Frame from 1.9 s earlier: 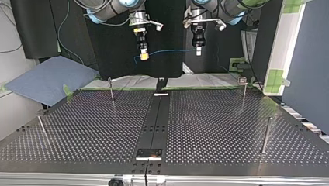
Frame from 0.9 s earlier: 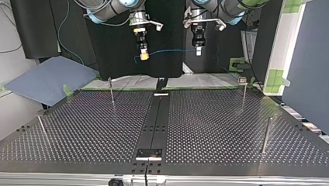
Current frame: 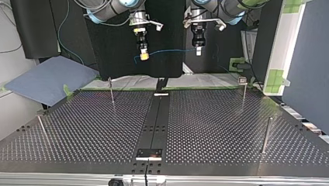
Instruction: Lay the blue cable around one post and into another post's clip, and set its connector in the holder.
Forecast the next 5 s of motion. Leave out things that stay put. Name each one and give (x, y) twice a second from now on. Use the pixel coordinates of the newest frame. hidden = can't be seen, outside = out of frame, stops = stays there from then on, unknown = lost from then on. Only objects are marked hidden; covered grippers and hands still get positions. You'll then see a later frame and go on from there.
blue cable: (191, 50) (191, 50) (191, 49) (193, 48) (194, 48) (193, 47) (197, 55) (200, 66) (206, 76) (219, 83) (239, 89)
robot's left gripper: (198, 54) (198, 54) (199, 53) (199, 52) (199, 52) (197, 53) (202, 59) (210, 72) (221, 79) (237, 90) (268, 95)
robot's right gripper: (145, 56) (145, 56) (145, 56) (147, 56) (151, 49) (150, 50) (153, 58) (151, 71) (147, 81) (150, 84) (161, 86)

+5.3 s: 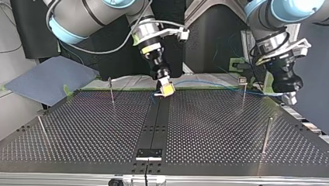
blue cable: (252, 92) (261, 103) (270, 115) (278, 124) (279, 128) (280, 132) (275, 133) (270, 131) (264, 130) (260, 129) (259, 129)
robot's left gripper: (293, 102) (300, 120) (305, 131) (315, 141) (316, 146) (311, 143) (302, 139) (288, 134) (277, 129) (270, 134) (276, 133)
robot's right gripper: (167, 89) (185, 90) (187, 100) (193, 105) (198, 111) (199, 121) (198, 126) (198, 123) (193, 119) (192, 118) (188, 118)

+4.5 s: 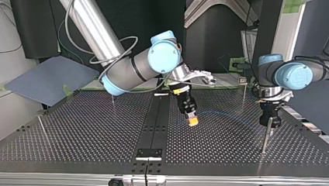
blue cable: (260, 129) (259, 129) (259, 129) (254, 131) (249, 132) (240, 132) (233, 129) (225, 125) (225, 116) (221, 115) (218, 114)
robot's left gripper: (270, 134) (276, 133) (274, 126) (269, 122) (266, 121) stops
robot's right gripper: (192, 118) (188, 118) (182, 116) (169, 116) (152, 117) (132, 115) (119, 106) (102, 96) (105, 94) (99, 84) (90, 77)

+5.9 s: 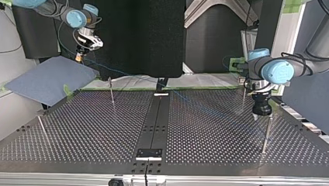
blue cable: (212, 113) (211, 113) (213, 111) (215, 106) (216, 104) (215, 105) (214, 108) (211, 105) (211, 102) (212, 105) (212, 105)
robot's left gripper: (263, 121) (262, 121) (262, 121) (262, 121) (262, 121) (262, 121) (262, 119) (263, 108) (257, 102) (251, 101) (257, 98)
robot's right gripper: (81, 58) (78, 61) (80, 60) (91, 55) (94, 55) (91, 61) (84, 70) (77, 77) stops

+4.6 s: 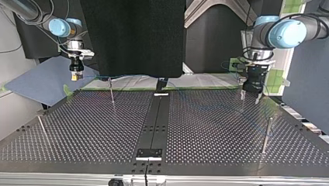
robot's left gripper: (250, 100) (258, 97) (263, 91) (279, 87) (284, 83) (276, 88) (277, 91) (272, 98) (268, 102) (268, 99) (274, 96)

